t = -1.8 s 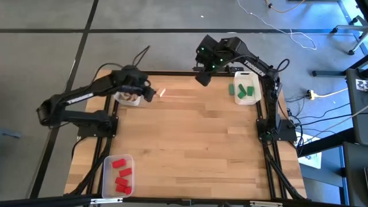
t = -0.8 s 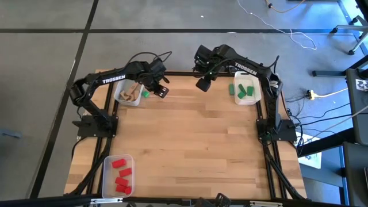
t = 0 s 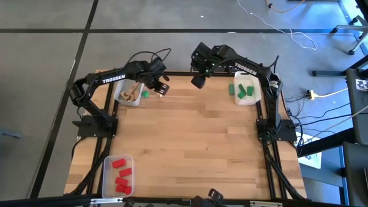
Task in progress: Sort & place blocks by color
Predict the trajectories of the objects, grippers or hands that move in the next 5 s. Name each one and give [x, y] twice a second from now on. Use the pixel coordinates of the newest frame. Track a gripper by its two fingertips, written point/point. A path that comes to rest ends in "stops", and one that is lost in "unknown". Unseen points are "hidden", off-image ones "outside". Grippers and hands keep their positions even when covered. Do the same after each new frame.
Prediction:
robot's left gripper: [157, 88]/[160, 89] [158, 85]/[165, 89] [159, 91]/[166, 95] [156, 90]/[164, 95] [157, 92]/[164, 97] [159, 92]/[164, 96] [158, 93]/[161, 95] [145, 82]/[149, 84] [133, 88]/[136, 89] stops
robot's right gripper: [196, 82]/[199, 77] [191, 78]/[195, 73] [191, 78]/[194, 73] [190, 78]/[194, 73] [190, 78]/[194, 73] [190, 78]/[194, 73] [190, 78]/[194, 73] [190, 77]/[194, 73] [189, 76]/[192, 71] [187, 75]/[191, 70] [186, 73]/[190, 69]

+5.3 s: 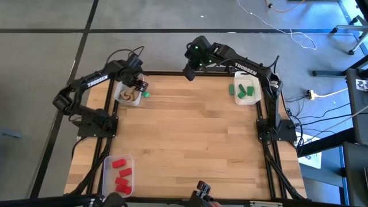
robot's left gripper: [135, 85]/[141, 88] [144, 89]/[147, 94] [148, 95]/[149, 102] [149, 93]/[148, 100] [147, 93]/[147, 100] [150, 96]/[150, 103] [147, 93]/[149, 99] [147, 94]/[149, 100] [146, 95]/[148, 101] [144, 96]/[148, 102] [143, 97]/[147, 102]

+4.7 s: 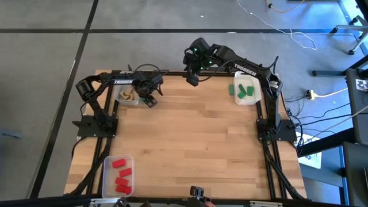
green cylinder block: [144, 99] [145, 100] [146, 101] [145, 101] hidden hidden hidden [164, 89] stops
robot's left gripper: [142, 95]/[146, 101] [142, 98]/[147, 103] [141, 99]/[146, 103] [142, 101]/[144, 102] [153, 94]/[155, 96] [163, 75]/[164, 77] [167, 83]/[166, 86] [168, 87]/[167, 89] stops
robot's right gripper: [183, 77]/[184, 70] [183, 77]/[184, 71] [183, 77]/[184, 71] [183, 77]/[184, 71] [182, 79]/[183, 73] [187, 86]/[186, 79] [182, 91]/[178, 85] [173, 90]/[168, 84] [172, 90]/[168, 84] [172, 92]/[167, 84] [171, 93]/[166, 84]

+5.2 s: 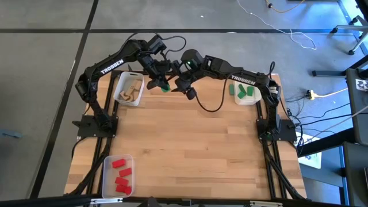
robot's left gripper: [170, 88]/[169, 90] [171, 88]/[170, 90] [171, 88]/[170, 90] [171, 87]/[170, 89] [170, 87]/[169, 89] [170, 87]/[169, 89] [170, 88]/[169, 89] [170, 88]/[169, 89] [170, 88]/[169, 90] [170, 85]/[168, 88] [169, 79]/[168, 83]

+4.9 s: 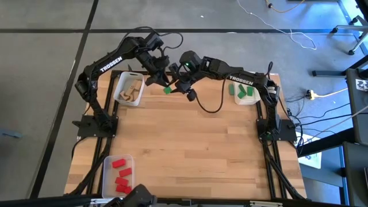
green cylinder block: [167, 90] [176, 87] [183, 85] hidden [241, 78] [240, 81] [239, 88] stops
robot's left gripper: [169, 81]/[168, 85] [164, 72]/[163, 76] [161, 70]/[160, 74] [161, 70]/[160, 75] [163, 74]/[162, 78] stops
robot's right gripper: [170, 94]/[167, 89] [172, 94]/[169, 89] [187, 85]/[186, 80] [209, 77]/[210, 73] [231, 72]/[234, 69] [241, 86]/[244, 83] [239, 88]/[244, 84] [228, 81]/[233, 77] [221, 85]/[226, 83] [226, 89]/[232, 88] [225, 91]/[230, 91]

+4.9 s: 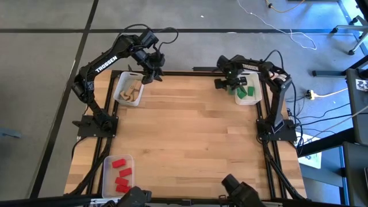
green rectangular block: [230, 89] [228, 89] [225, 89] [224, 89] [224, 89] [224, 90] [225, 90] [225, 89] [230, 84] [240, 79] [245, 85]
robot's right gripper: [225, 92]/[231, 91] [219, 90]/[224, 88] [220, 90]/[225, 89] [221, 87]/[226, 85] [222, 89]/[227, 87] [222, 90]/[227, 88] [222, 90]/[226, 89] [223, 90]/[226, 89] [228, 86]/[231, 84] [238, 79]/[241, 76] [242, 86]/[244, 84]

